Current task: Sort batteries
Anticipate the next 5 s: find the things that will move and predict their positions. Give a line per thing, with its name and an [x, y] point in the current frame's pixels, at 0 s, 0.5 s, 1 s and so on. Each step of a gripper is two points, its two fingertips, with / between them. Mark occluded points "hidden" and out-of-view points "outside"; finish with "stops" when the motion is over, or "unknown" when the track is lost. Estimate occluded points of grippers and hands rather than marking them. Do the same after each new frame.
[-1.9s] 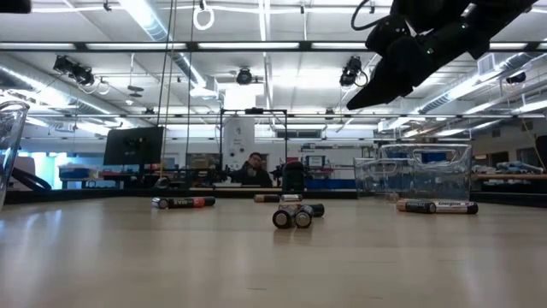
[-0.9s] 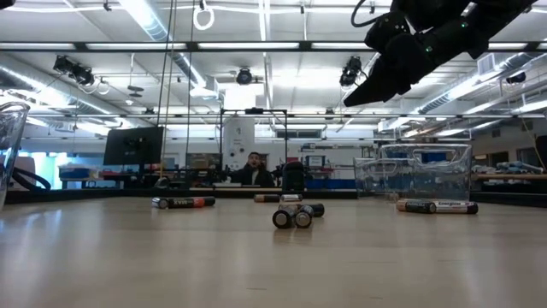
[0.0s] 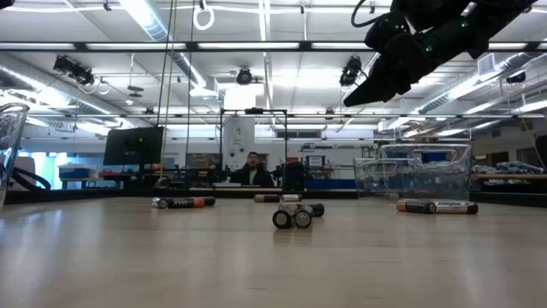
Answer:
robot's left gripper: outside [10, 28]/[8, 27] [208, 40]/[208, 40] [232, 84]/[232, 84] [238, 109]/[238, 109] stops
robot's right gripper: [345, 103]/[345, 103] [344, 104]/[344, 104] [327, 112]/[327, 112] [327, 103]/[327, 104] [331, 112]/[331, 113] [322, 89]/[322, 92] [331, 91]/[329, 98] [398, 159]/[402, 165] [412, 192]/[417, 195] [410, 209]/[415, 210] [408, 210]/[410, 211]

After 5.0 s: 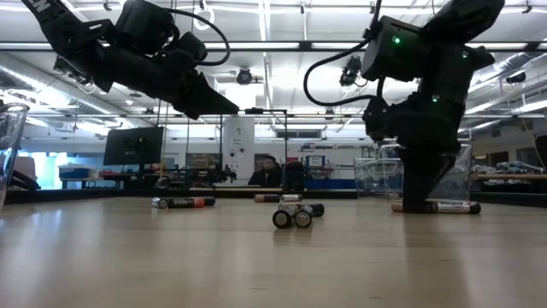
black and copper Duracell battery: [414, 207] [374, 136] [373, 134] [383, 150] [392, 166] [391, 164] [390, 161] [382, 159] [375, 164] [384, 176] [391, 184]
robot's left gripper: [238, 110]/[238, 110] [238, 111]/[238, 110] [238, 112]/[238, 112] [237, 113]/[237, 113] [237, 113]/[237, 113] [237, 114]/[237, 113] [237, 114]/[237, 114] [236, 115]/[236, 115] [233, 123]/[233, 123] stops
robot's right gripper: [408, 210]/[410, 211] [362, 135]/[362, 135] [382, 129]/[383, 129] [389, 148]/[392, 148] [388, 166]/[389, 166] [392, 172]/[393, 172] [390, 169]/[391, 169] [370, 157]/[374, 158] [371, 159]/[375, 159] [381, 176]/[386, 176] [387, 187]/[393, 187]

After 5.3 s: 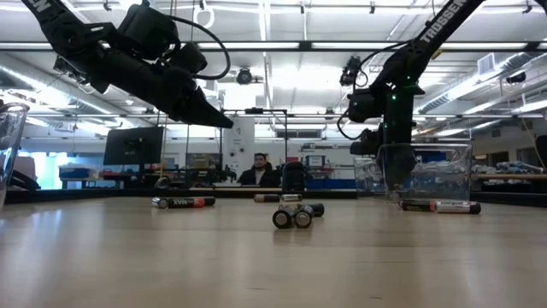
robot's left gripper: [232, 125]/[232, 125] [232, 124]/[232, 124] [232, 125]/[232, 125] [236, 120]/[236, 120] [223, 134]/[224, 134] [210, 144]/[210, 143] [193, 167]/[193, 165] [166, 177]/[161, 174] [153, 180]/[142, 178] [161, 179]/[147, 180] [160, 193]/[144, 196]
robot's right gripper: [390, 190]/[397, 190] [391, 186]/[400, 186] [374, 132]/[375, 132] [344, 127]/[344, 127] [341, 134]/[342, 135] [336, 142]/[336, 143] [330, 159]/[330, 160] [327, 164]/[327, 164] [325, 160]/[325, 160] stops

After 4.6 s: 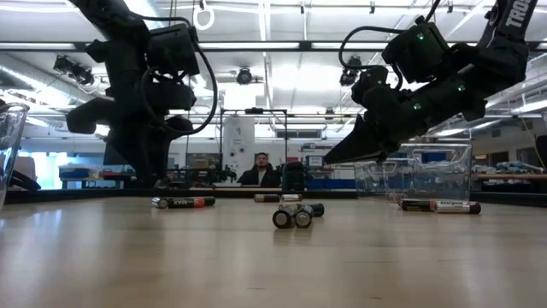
silver and black battery: [160, 203] [158, 203] [155, 198] [150, 188] [183, 146] [254, 72] [255, 62] [256, 53] [256, 50] stops
robot's left gripper: [162, 179]/[148, 180] [164, 195]/[148, 199] [153, 207]/[137, 209] [129, 211]/[123, 211] [181, 153]/[177, 151] [251, 78]/[249, 74] [256, 78]/[255, 75] [258, 66]/[257, 63] stops
robot's right gripper: [325, 160]/[325, 160] [325, 160]/[325, 160] [325, 159]/[325, 160] [324, 158]/[325, 158] [321, 148]/[321, 148] [304, 95]/[304, 97] [278, 39]/[278, 47] [274, 34]/[275, 49] [274, 36]/[276, 51] [271, 25]/[273, 42] [265, 21]/[267, 38]

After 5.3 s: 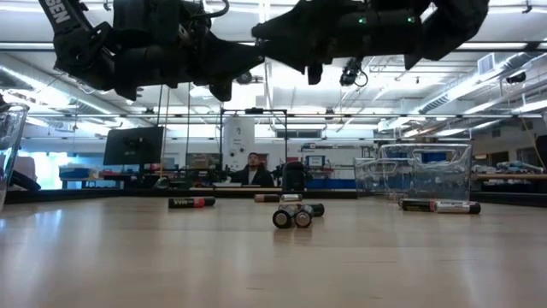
silver and black battery: [259, 44] [259, 43] [259, 43] [259, 43] [259, 44] [259, 45] [258, 45] [264, 47] [315, 54] [438, 51] hidden
robot's left gripper: [263, 57]/[261, 53] [262, 59]/[261, 56] [262, 57]/[260, 54] [262, 56]/[260, 53] [262, 57]/[260, 54] [262, 58]/[260, 54] [262, 60]/[259, 55] [263, 65]/[257, 54] [264, 71]/[258, 61] stops
robot's right gripper: [253, 33]/[256, 48] [250, 26]/[253, 42] [254, 25]/[258, 39] [256, 27]/[258, 36] [257, 31]/[258, 36] [257, 33]/[258, 37] [257, 34]/[258, 38] [258, 41]/[259, 44] [298, 38]/[298, 42] [420, 49]/[417, 56] outside

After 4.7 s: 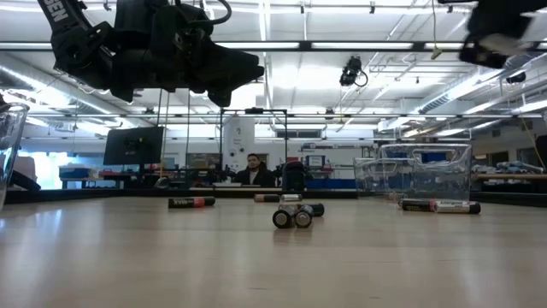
robot's left gripper: [264, 71]/[258, 61] [264, 73]/[260, 64] [264, 77]/[259, 69] [264, 78]/[260, 70] [264, 79]/[260, 71] [264, 85]/[261, 78] [263, 92]/[260, 85] [260, 105]/[256, 99] [257, 115]/[254, 110] [237, 161]/[235, 157] [173, 193]/[169, 194]
robot's right gripper: [485, 36]/[481, 46] outside outside outside outside [493, 53]/[489, 56] [389, 53]/[389, 53] [325, 122]/[323, 125] [310, 156]/[303, 163] [323, 151]/[320, 156] [327, 150]/[323, 153]

